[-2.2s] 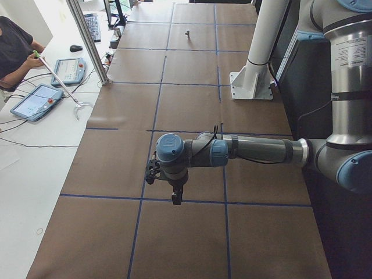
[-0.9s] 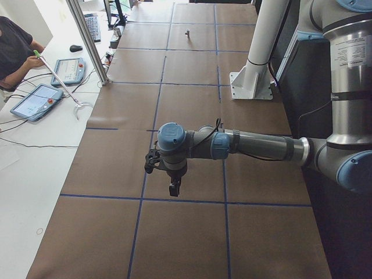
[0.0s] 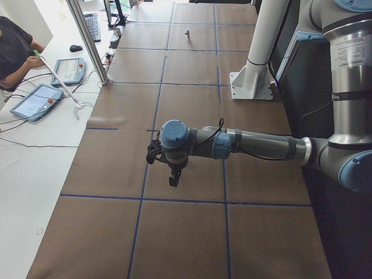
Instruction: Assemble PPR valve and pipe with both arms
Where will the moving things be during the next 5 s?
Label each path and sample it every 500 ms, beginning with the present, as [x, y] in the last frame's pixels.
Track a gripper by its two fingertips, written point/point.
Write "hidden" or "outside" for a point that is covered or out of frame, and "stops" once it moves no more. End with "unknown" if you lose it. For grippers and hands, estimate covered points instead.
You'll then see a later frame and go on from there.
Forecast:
white PPR pipe with brass fitting: hidden hidden [175, 149] [175, 149] [175, 149] [175, 149] [175, 149] [174, 149] [175, 139] [177, 116] [180, 98]
robot's left gripper: [177, 181]/[182, 161] [176, 163]/[180, 146] [179, 153]/[181, 138] [178, 153]/[180, 139] [178, 153]/[180, 139] [177, 153]/[179, 141] [177, 152]/[178, 142] [177, 150]/[178, 144] [174, 145]/[175, 140] [172, 123]/[174, 118] [184, 91]/[185, 87]

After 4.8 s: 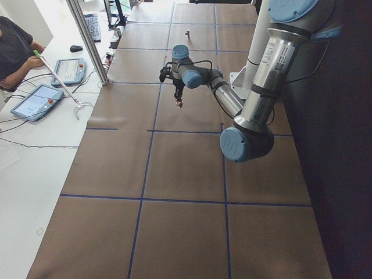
white PPR pipe with brass fitting: [179, 101] [182, 92] [184, 83] [186, 76] [185, 77] stops
robot's left gripper: [179, 101]/[180, 97] [188, 80]/[189, 76] [187, 75]/[187, 71] [187, 75]/[188, 72] [187, 77]/[188, 74] [186, 78]/[187, 75] [186, 77]/[188, 68] [188, 71]/[190, 61] stops
robot's right gripper: [197, 4]/[194, 0] [197, 4]/[193, 0] [197, 4]/[193, 1] [197, 4]/[193, 1] [196, 4]/[193, 1] [194, 4]/[192, 1] [195, 5]/[193, 2] [195, 12]/[193, 8] [191, 22]/[190, 18] [188, 29]/[188, 24] [188, 33]/[188, 28]

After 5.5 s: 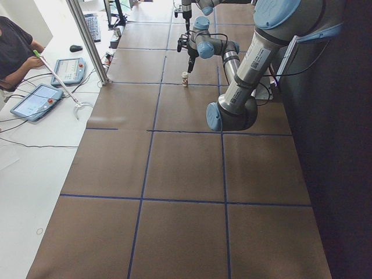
small metal valve: [187, 34] [186, 33] [185, 35] [186, 47] [186, 59] [186, 69] stops
robot's right gripper: [189, 34]/[189, 30] [188, 33]/[188, 32] [185, 37]/[186, 35] [186, 55]/[188, 54] [185, 67]/[187, 65] [186, 69]/[188, 67] stops

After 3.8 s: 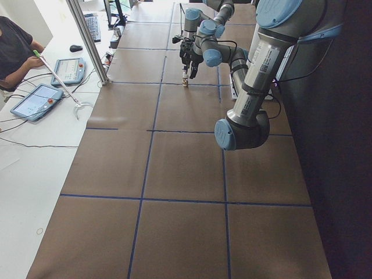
robot's left gripper: [191, 78]/[193, 67] [191, 78]/[193, 67] [191, 78]/[193, 66] [191, 78]/[193, 66] [193, 83]/[195, 72] [189, 100]/[193, 89] [180, 121]/[187, 109] [174, 149]/[183, 133] [181, 168]/[188, 150] [187, 177]/[192, 159] [188, 183]/[192, 163]
robot's right gripper: [185, 69]/[187, 68] [185, 70]/[187, 68] [184, 70]/[188, 68] [183, 70]/[189, 66] [182, 57]/[188, 54] [183, 31]/[187, 28] [185, 12]/[185, 8] [188, 3]/outside stops

